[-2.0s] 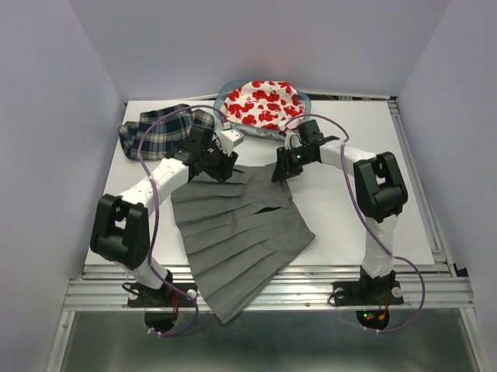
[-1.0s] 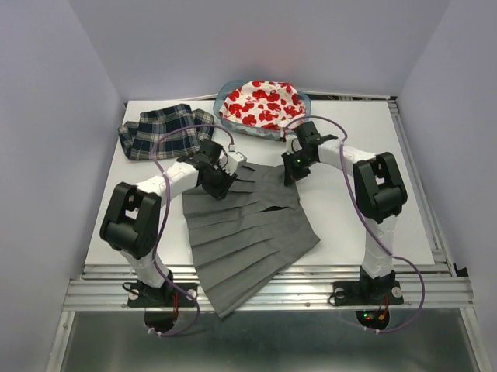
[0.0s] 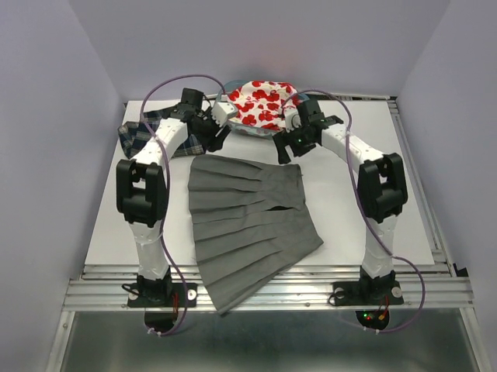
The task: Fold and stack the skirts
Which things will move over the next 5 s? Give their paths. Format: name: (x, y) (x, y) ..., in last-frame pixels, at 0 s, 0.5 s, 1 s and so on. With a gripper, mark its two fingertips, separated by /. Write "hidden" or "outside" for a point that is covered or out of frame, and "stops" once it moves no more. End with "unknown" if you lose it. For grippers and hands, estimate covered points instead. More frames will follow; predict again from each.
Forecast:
grey pleated skirt: (245, 225) (245, 225) (247, 225) (249, 219) (250, 223) (250, 221) (249, 212) (256, 181) (261, 189) (263, 197) (265, 205)
robot's left gripper: (214, 137)/(223, 148) (207, 155)/(215, 166) (211, 164)/(211, 164) (212, 146)/(217, 154) (215, 137)/(223, 149) (220, 151)/(225, 161) (216, 146)/(216, 146) (218, 109)/(218, 109) (219, 160)/(219, 160) (230, 213)/(230, 217) (237, 199)/(240, 215)
robot's right gripper: (279, 162)/(295, 153) (283, 176)/(292, 170) (289, 172)/(289, 172) (293, 168)/(293, 168) (295, 177)/(295, 177) (296, 176)/(296, 176) (297, 169)/(297, 169) (307, 134)/(307, 134) (310, 166)/(310, 166) (314, 202)/(315, 194) (314, 190)/(325, 165)

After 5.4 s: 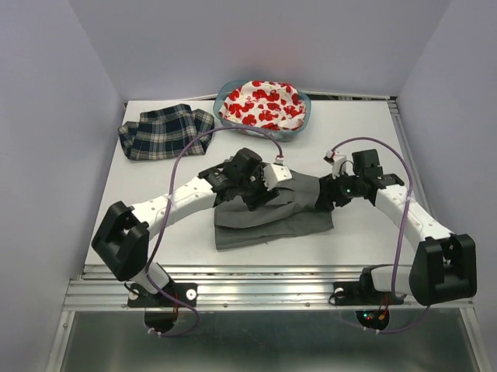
grey pleated skirt: (267, 211) (266, 204) (264, 196) (263, 190) (264, 191) (263, 191) (264, 194) (267, 199) stops
robot's left gripper: (260, 188)/(266, 203) (291, 199)/(296, 217) (293, 191)/(295, 196) (295, 182)/(299, 186) (295, 185)/(298, 190) (296, 191)/(296, 191) (299, 190)/(299, 190) (302, 211)/(302, 211) (303, 211)/(303, 211) (300, 214)/(300, 214) (275, 211)/(278, 219)
robot's right gripper: (315, 205)/(325, 199) (321, 202)/(332, 204) (344, 173)/(354, 178) (327, 186)/(330, 192) (320, 185)/(326, 193) (323, 197)/(323, 197) (323, 197)/(323, 197) (324, 196)/(324, 196) (334, 172)/(337, 174) (311, 165)/(315, 168) (306, 193)/(310, 194)

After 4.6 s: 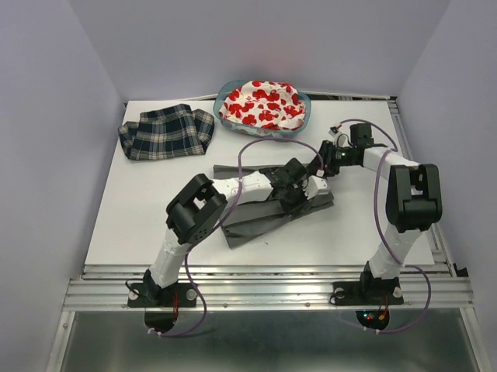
grey pleated skirt: (266, 201) (265, 198) (269, 207) (269, 196) (268, 195) (264, 194) (261, 194) (258, 194) stops
robot's left gripper: (298, 214)/(298, 214) (270, 202)/(274, 213) (240, 202)/(242, 205) (247, 171)/(253, 177) (240, 162)/(249, 171) (231, 188)/(236, 192) (226, 164)/(239, 178) (234, 211)/(230, 237) (250, 233)/(237, 253) (252, 238)/(245, 249) (252, 238)/(252, 238)
robot's right gripper: (305, 170)/(309, 172) (307, 195)/(311, 196) (309, 207)/(316, 209) (293, 216)/(301, 217) (300, 189)/(308, 186) (298, 220)/(301, 219) (279, 217)/(288, 214) (272, 202)/(279, 199) (268, 212)/(275, 211) stops

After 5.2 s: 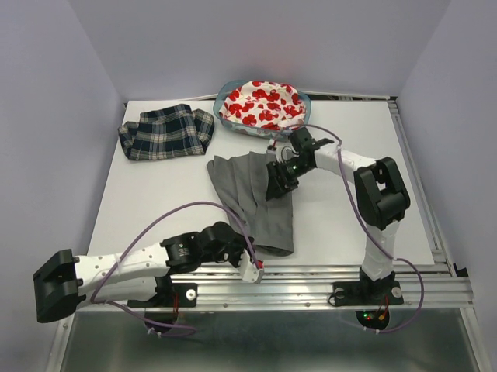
grey pleated skirt: (256, 198) (262, 213) (266, 219) (263, 215) (262, 214) (257, 216) (254, 214) (254, 211) (257, 206) stops
robot's left gripper: (253, 241)/(253, 241) (251, 251)/(251, 251) (257, 232)/(257, 232) (256, 217)/(256, 217) (254, 226)/(254, 226) (253, 196)/(253, 196) (247, 194)/(247, 194) (245, 195)/(245, 195) (249, 189)/(250, 189) (245, 184)/(248, 185) (231, 145)/(241, 153)
robot's right gripper: (266, 198)/(274, 196) (247, 175)/(252, 175) (246, 215)/(250, 215) (239, 213)/(246, 210) (253, 171)/(264, 166) (257, 196)/(259, 195) (257, 197)/(258, 197) (257, 183)/(264, 180) (279, 153)/(286, 151) (270, 213)/(274, 211) (263, 210)/(267, 210)

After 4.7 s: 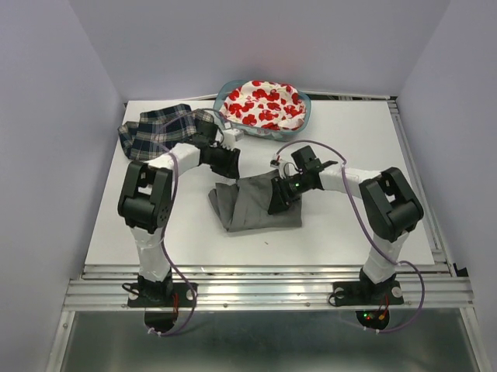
grey pleated skirt: (257, 203) (254, 202) (253, 200) (253, 197) (254, 192) (255, 190) (253, 190) (243, 180) (225, 155) (194, 122) (172, 116)
robot's left gripper: (234, 174)/(240, 177) (245, 176)/(252, 181) (241, 194)/(246, 195) (234, 185)/(240, 187) (207, 143)/(226, 152) (195, 194)/(215, 191) (213, 193)/(227, 188) (225, 194)/(228, 194) (206, 169)/(206, 169) (164, 114)/(164, 114) (146, 127)/(146, 127)
robot's right gripper: (268, 212)/(272, 211) (261, 209)/(265, 209) (253, 182)/(258, 181) (259, 187)/(264, 188) (260, 154)/(275, 157) (292, 204)/(311, 215) (275, 194)/(291, 203) (271, 197)/(274, 198) (248, 166)/(250, 166) (210, 110)/(213, 109) (189, 136)/(192, 135)

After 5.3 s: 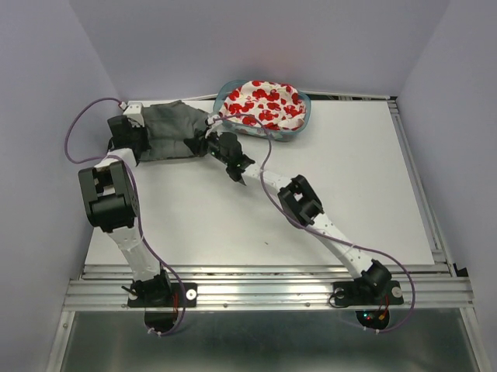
white skirt with red flowers: (262, 105) (262, 105) (262, 105) (262, 105) (262, 105) (262, 105) (262, 105) (255, 110) (257, 120) (269, 127) (270, 126)
blue plastic basket: (262, 111) (262, 111) (262, 111) (262, 111) (262, 111) (262, 111) (262, 111) (255, 115) (256, 122) (268, 126) (269, 126)
robot's left gripper: (145, 139)/(145, 139) (122, 125)/(144, 124) (124, 85)/(124, 85) (142, 104)/(142, 104) (170, 115)/(170, 115) (155, 84)/(162, 94) (119, 43)/(141, 53) (139, 88)/(159, 98) (141, 86)/(162, 96) (154, 94)/(174, 104) (160, 100)/(179, 110)
robot's right gripper: (187, 138)/(191, 136) (193, 127)/(211, 118) (238, 91)/(260, 83) (293, 119)/(315, 117) (304, 121)/(325, 121) (306, 117)/(327, 115) (295, 105)/(315, 104) (293, 123)/(297, 123) (303, 117)/(305, 116) (308, 121)/(326, 119) (285, 109)/(303, 106)

